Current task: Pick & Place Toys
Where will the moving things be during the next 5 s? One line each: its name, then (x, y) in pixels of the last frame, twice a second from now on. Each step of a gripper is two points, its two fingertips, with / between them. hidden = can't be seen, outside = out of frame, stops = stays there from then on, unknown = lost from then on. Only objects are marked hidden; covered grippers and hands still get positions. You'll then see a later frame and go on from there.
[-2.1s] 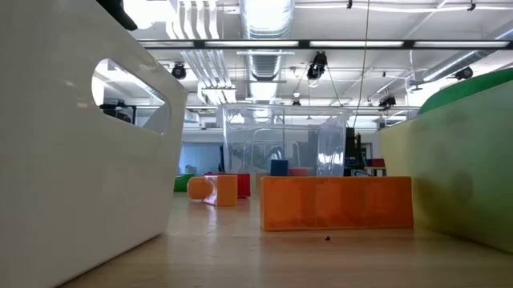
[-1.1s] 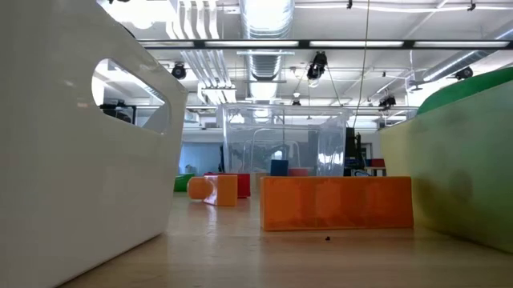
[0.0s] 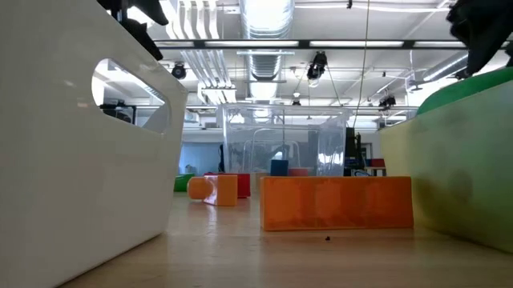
robot's left gripper: (160, 55)/(164, 21) (158, 55)/(159, 19) (156, 55)/(156, 18) (153, 58)/(153, 21) (153, 58)/(153, 21) (152, 58)/(153, 21) (153, 58)/(152, 21) (152, 58)/(152, 21) (152, 58)/(152, 22) (149, 60)/(148, 25) (149, 59)/(148, 23)
robot's right gripper: (479, 72)/(506, 91) (446, 81)/(478, 101) (444, 127)/(481, 140) (429, 126)/(461, 142) (425, 128)/(464, 142) (400, 114)/(472, 143) (424, 161)/(511, 178) (438, 189)/outside (474, 199)/(503, 201) (463, 186)/(485, 188) (416, 100)/(432, 103)

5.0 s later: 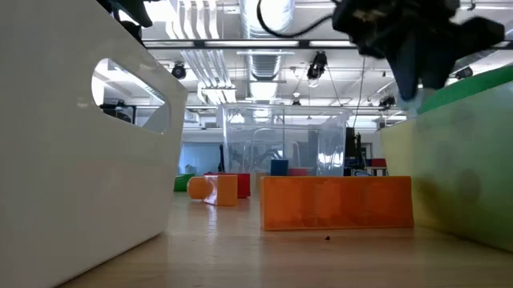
pale blue-grey block: (414, 102) (342, 50) (315, 73) (289, 96) (273, 118) (274, 138) (275, 154) (276, 158) (277, 161) (278, 162) hidden
robot's right gripper: (416, 100)/(432, 103) (337, 48)/(349, 53) (294, 58)/(304, 63) (270, 91)/(280, 95) (264, 117)/(274, 120) (268, 140)/(278, 142) (268, 154)/(278, 156) (265, 151)/(275, 153) (271, 161)/(281, 162) (272, 163)/(282, 164) (265, 162)/(290, 166)

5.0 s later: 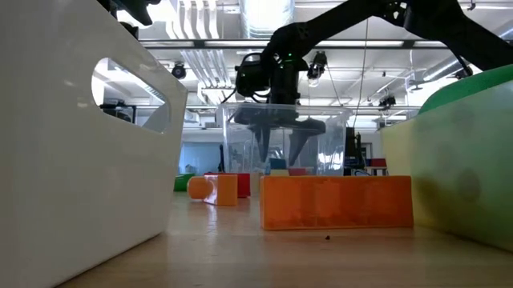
clear plastic bin: (284, 148) (284, 148) (284, 148) (284, 148) (284, 148) (284, 148) (288, 148) (298, 148) stops
robot's left gripper: (145, 60)/(147, 21) (145, 60)/(147, 21) (137, 51)/(139, 20) (144, 80)/(155, 55) (161, 129)/(190, 123) (167, 146)/(197, 143) (199, 124)/(221, 113) (210, 125)/(229, 116) (168, 150)/(200, 142) (159, 167)/(197, 158) (155, 177)/(193, 168)
robot's right gripper: (265, 162)/(290, 166) (253, 150)/(284, 156) (267, 108)/(295, 112) (303, 16)/(334, 35) (353, 3)/(379, 21) (394, 2)/(417, 22) (394, 5)/(417, 26) (387, 1)/(411, 23) stops

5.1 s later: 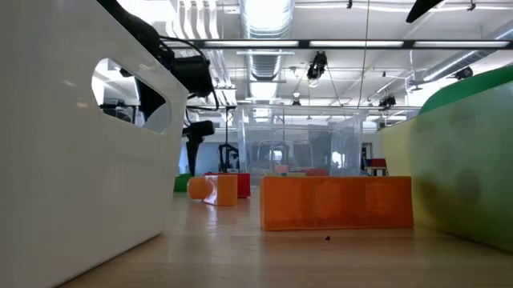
robot's left gripper: (153, 182)/(192, 174) (156, 183)/(184, 178) (162, 183)/(174, 181) (170, 181)/(171, 180) (183, 137)/(183, 137) outside outside outside outside outside outside
robot's right gripper: outside/(408, 22) outside/(407, 21) outside/(406, 21) outside/(406, 20) outside/(375, 3) outside outside outside outside outside outside

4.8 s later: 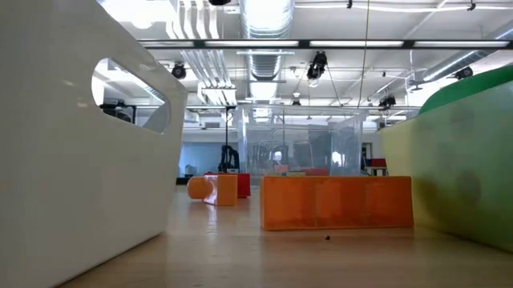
green toy block: hidden hidden hidden hidden (319, 57) (306, 102) (296, 123) (300, 137) (301, 149) (300, 159) (303, 160)
robot's left gripper: outside outside (219, 26)/outside (191, 34)/outside (150, 48)/(171, 19) (139, 56)/(159, 30) stops
robot's right gripper: outside outside outside (305, 1)/(309, 12) (307, 58)/(313, 65) (298, 111)/(305, 114) (282, 131)/(290, 132) (282, 140)/(290, 141) (288, 155)/(298, 156) (288, 165)/(297, 166) (290, 166)/(297, 167)

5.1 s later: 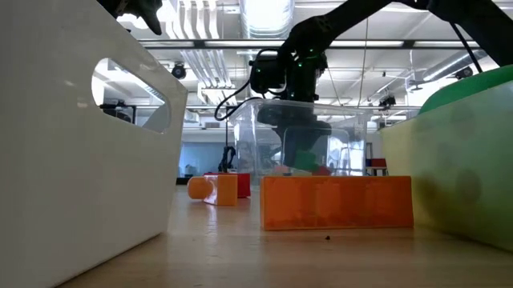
green toy block: (304, 160) (304, 162) (303, 162) (303, 162) (303, 162) (303, 162) (290, 163) stops
robot's right gripper: (290, 166)/(297, 167) (284, 164)/(300, 167) (277, 142)/(302, 148) (304, 59)/(330, 82) (309, 90)/(349, 115) (295, 119)/(336, 143) (275, 127)/(315, 146) (292, 155)/(336, 169) (300, 168)/(346, 179) (309, 176)/(356, 184) (303, 171)/(349, 181)

